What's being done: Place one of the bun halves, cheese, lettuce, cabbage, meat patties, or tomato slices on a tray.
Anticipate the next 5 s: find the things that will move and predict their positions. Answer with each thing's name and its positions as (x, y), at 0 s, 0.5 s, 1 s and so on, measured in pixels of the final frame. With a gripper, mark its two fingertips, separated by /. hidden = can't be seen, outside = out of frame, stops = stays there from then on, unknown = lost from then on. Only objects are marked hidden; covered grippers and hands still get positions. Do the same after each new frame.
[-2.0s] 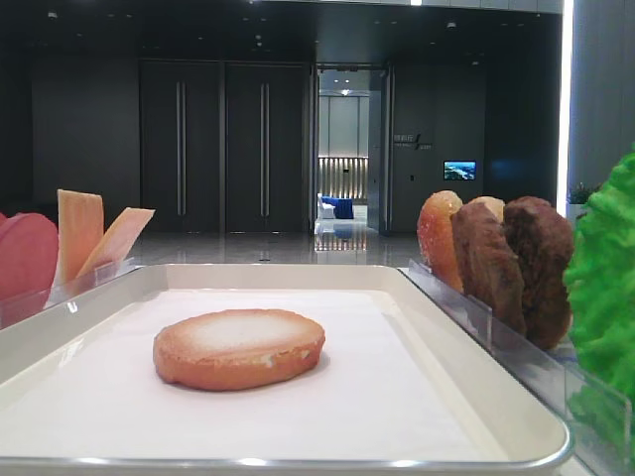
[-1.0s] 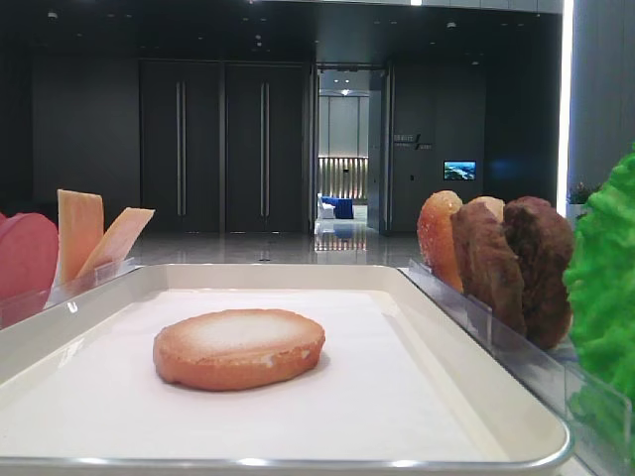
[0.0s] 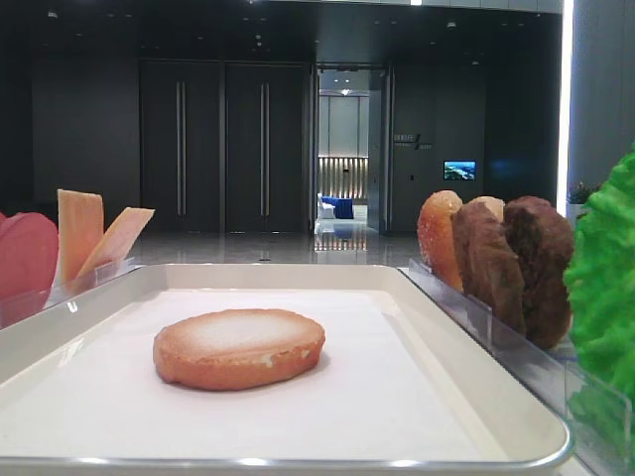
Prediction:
green lettuce leaf: (629, 276) (629, 276) (629, 276) (629, 276) (629, 276) (629, 276) (629, 276) (628, 275) (626, 253) (594, 133) (502, 28)
robot's right gripper: outside outside outside outside outside outside outside (631, 174)/outside outside outside outside

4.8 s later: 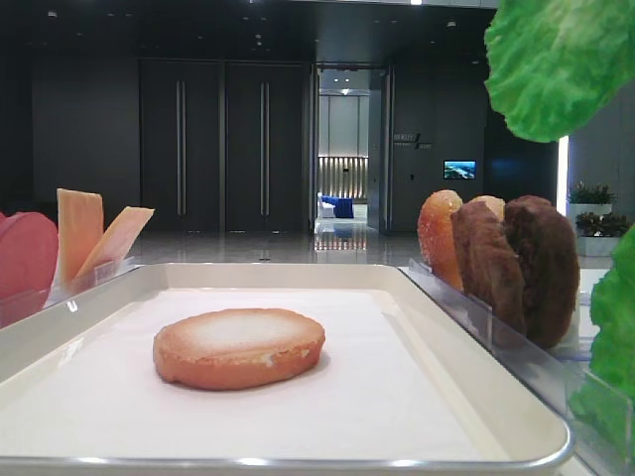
green lettuce leaf: (564, 42) (433, 14) (257, 9) (152, 60) (199, 220) (193, 253) (204, 257) (222, 275) (242, 313) (249, 328) (254, 333)
flat bun half: (239, 349) (239, 349) (239, 349) (239, 349) (239, 349) (229, 349) (218, 349) (215, 350) stops
robot's right gripper: outside outside outside (237, 31)/(239, 34) (226, 162)/(228, 164) (245, 196)/(247, 198) (247, 197)/(249, 199) (239, 194)/(267, 221) (263, 241)/(326, 284) (266, 216)/(332, 261) (244, 124)/(313, 180)

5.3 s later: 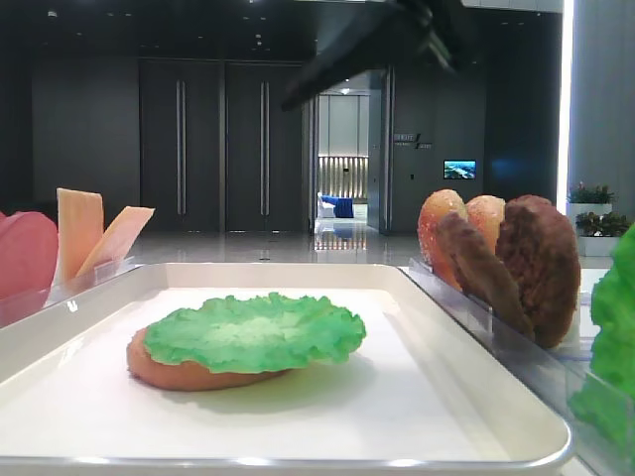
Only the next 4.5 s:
robot's right gripper: outside/(268, 75) (383, 4)/(463, 47) (548, 60)/outside outside outside outside outside outside outside outside

